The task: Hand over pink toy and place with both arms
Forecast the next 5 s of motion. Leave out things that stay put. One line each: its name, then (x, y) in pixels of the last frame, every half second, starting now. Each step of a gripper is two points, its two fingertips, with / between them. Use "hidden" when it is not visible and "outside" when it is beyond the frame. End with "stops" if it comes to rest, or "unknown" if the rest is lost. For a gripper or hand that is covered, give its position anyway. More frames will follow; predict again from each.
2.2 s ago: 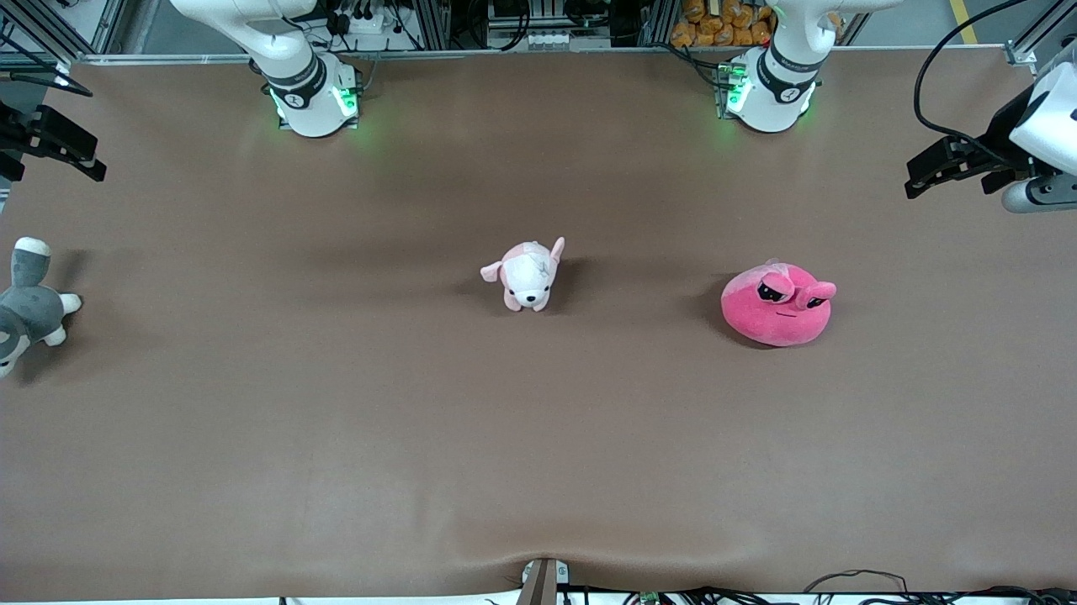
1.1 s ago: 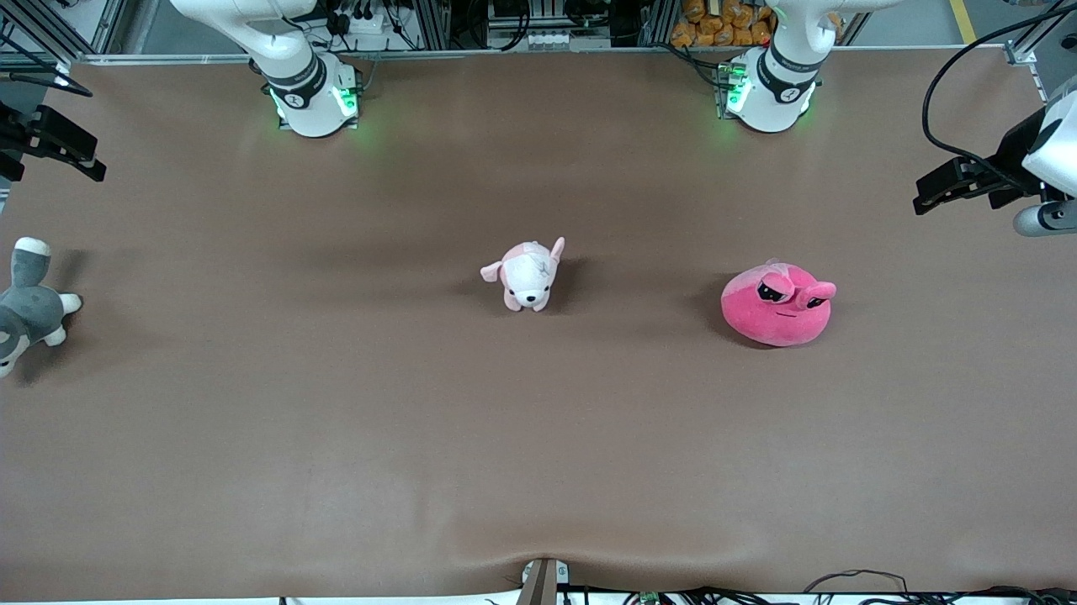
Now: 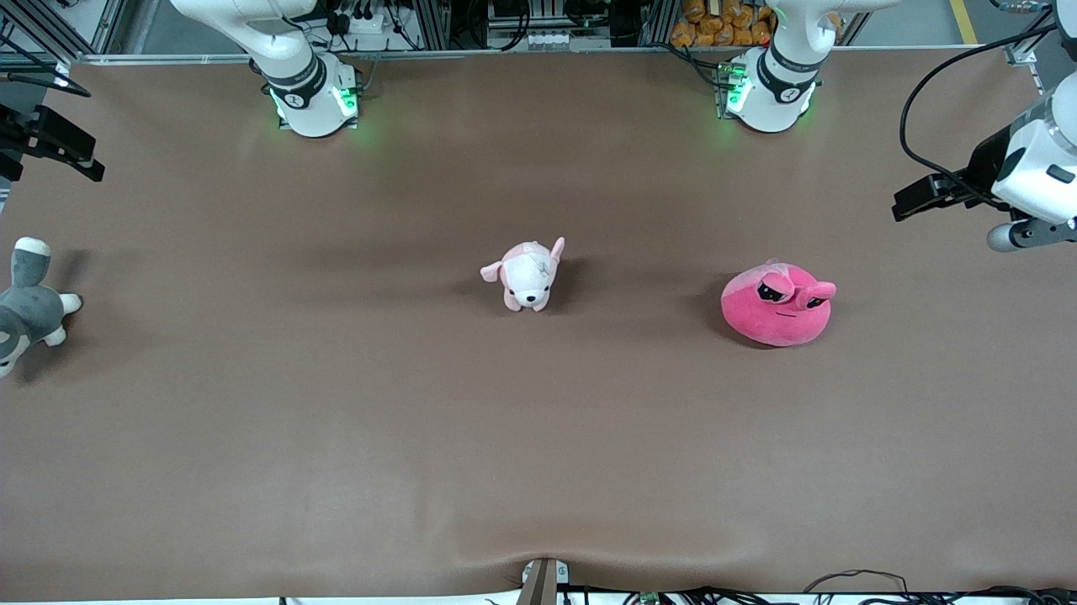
robot's left gripper: (902, 217)/(967, 203) (893, 217)/(956, 202) (885, 215)/(948, 201) (881, 227)/(937, 212) (862, 242)/(906, 216) (851, 259)/(884, 222) (848, 278)/(871, 236) (850, 291)/(863, 243) (853, 303)/(855, 250) (858, 312)/(849, 259) (831, 323)/(816, 273)

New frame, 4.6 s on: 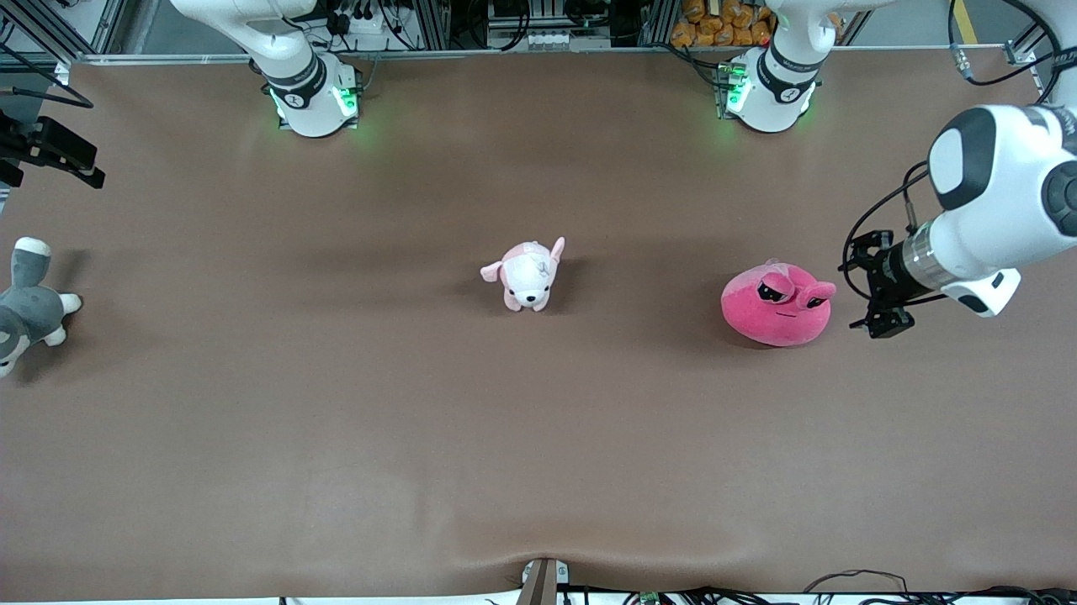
pink plush toy: (776, 304) (776, 304) (776, 304) (776, 304) (787, 316) (709, 298) (627, 279) (549, 260) (525, 249) (518, 243) (470, 263)
robot's left gripper: (857, 318)/(845, 266) (827, 323)/(812, 273) (826, 316)/(812, 269) (818, 303)/(812, 279) (818, 296)/(816, 289) (740, 277)/(737, 270) (648, 256)/(645, 249) (566, 224)/(563, 217) (540, 206)/(536, 199) (530, 197)/(527, 190) (530, 198)/(526, 189)
robot's right gripper: (23, 180)/(99, 181) (23, 180)/(99, 181) (22, 185)/(99, 187) (18, 202)/(93, 204) (2, 214)/(77, 216) (16, 212)/(84, 226) (187, 181)/(217, 220) (375, 152)/(379, 214) (454, 165)/(449, 226) (476, 196)/(467, 234) (460, 221)/(457, 231)

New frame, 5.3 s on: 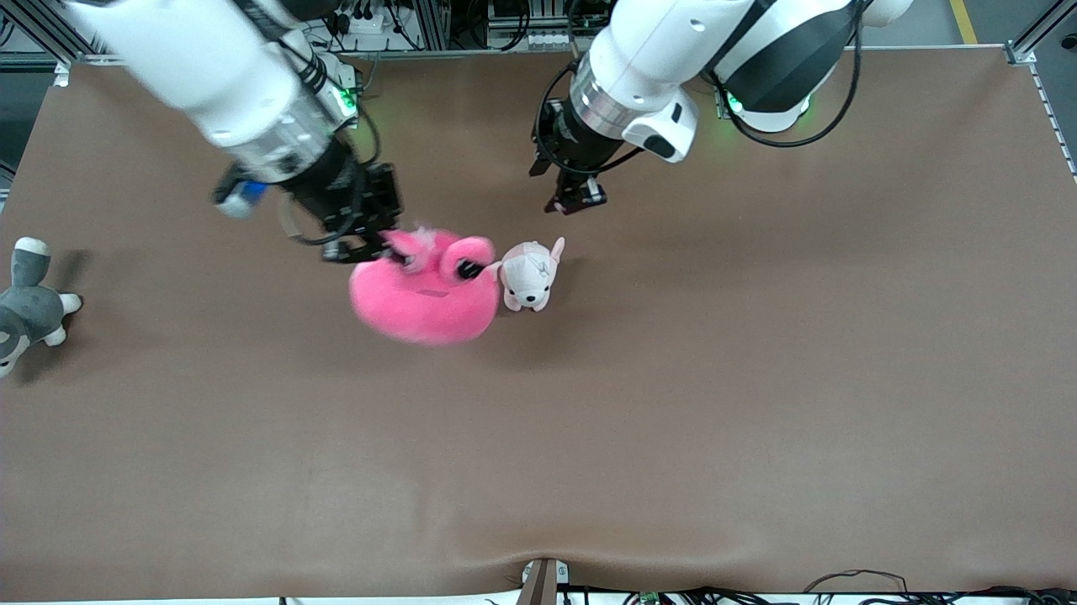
pink plush toy: (424, 287) (274, 306) (176, 329) (202, 329) stops
robot's left gripper: (550, 203)/(536, 171) (677, 225)/(674, 161) (786, 252)/(805, 191) (842, 258)/(883, 208) (880, 242)/(941, 209) (930, 212)/(1001, 195) (906, 178)/(978, 166) (905, 166)/(974, 156) (889, 166)/(959, 159) (888, 169)/(959, 163) (886, 182)/(957, 176)
robot's right gripper: (406, 250)/(402, 258) (240, 281)/(237, 290) (128, 308)/(125, 316) (154, 324)/(153, 330) (124, 309)/(123, 349) (88, 253)/(113, 301) (13, 186)/(90, 195) (13, 183)/(91, 178) stops

